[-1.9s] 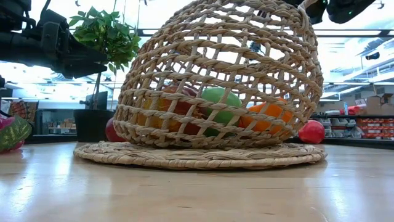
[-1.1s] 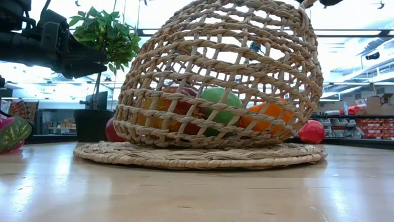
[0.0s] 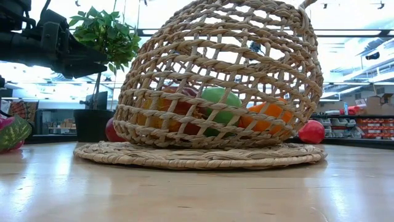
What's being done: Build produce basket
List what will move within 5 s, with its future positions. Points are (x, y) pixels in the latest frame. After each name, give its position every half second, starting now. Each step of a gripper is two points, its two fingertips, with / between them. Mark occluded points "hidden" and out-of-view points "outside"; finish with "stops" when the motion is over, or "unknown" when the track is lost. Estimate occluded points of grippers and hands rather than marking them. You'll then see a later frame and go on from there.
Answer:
robot's right gripper: outside outside outside outside outside outside outside outside outside/(218, 1) (242, 31)/(236, 42) (271, 56)/(263, 67)

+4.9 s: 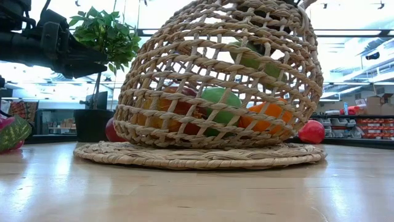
elongated green gourd: (259, 64) (279, 66) (292, 83) (294, 88) stops
robot's right gripper: (264, 59)/(257, 68) (295, 46)/(277, 60) (281, 27)/(255, 47) outside outside outside outside outside outside outside outside

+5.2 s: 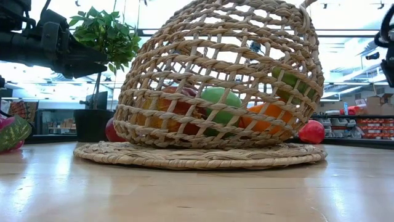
robot's right gripper: outside outside outside outside/(342, 11) outside outside outside outside outside outside outside

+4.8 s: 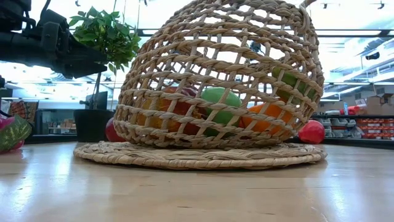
yellow fruit: hidden hidden hidden (221, 31) (204, 63) (194, 57) (192, 56) (191, 56) (191, 57) hidden hidden
robot's right gripper: outside outside (227, 7)/(220, 7) (222, 36)/(216, 31) (205, 74)/(206, 72) (187, 45)/(195, 52) (195, 62)/(200, 76) (191, 50)/(193, 71) (184, 43)/(190, 68) (187, 49)/(194, 75) (198, 13)/(199, 53)

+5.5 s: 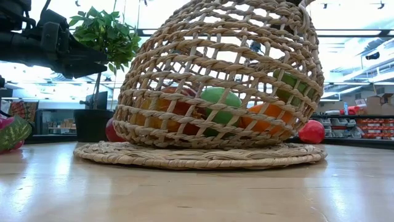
robot's right gripper: (251, 7)/(258, 37) (278, 60)/(298, 70) (286, 91)/(307, 94) (285, 113)/(306, 112) (289, 118)/(311, 115) (287, 115)/(309, 114) (299, 112)/(323, 109) (303, 116)/(326, 122) (305, 121)/(329, 127) (292, 124)/(316, 132) (299, 99)/(323, 107)

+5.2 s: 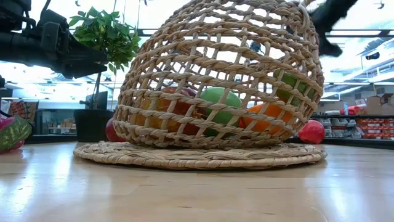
robot's right gripper: (279, 51)/(297, 68) outside outside outside outside outside outside outside outside outside outside

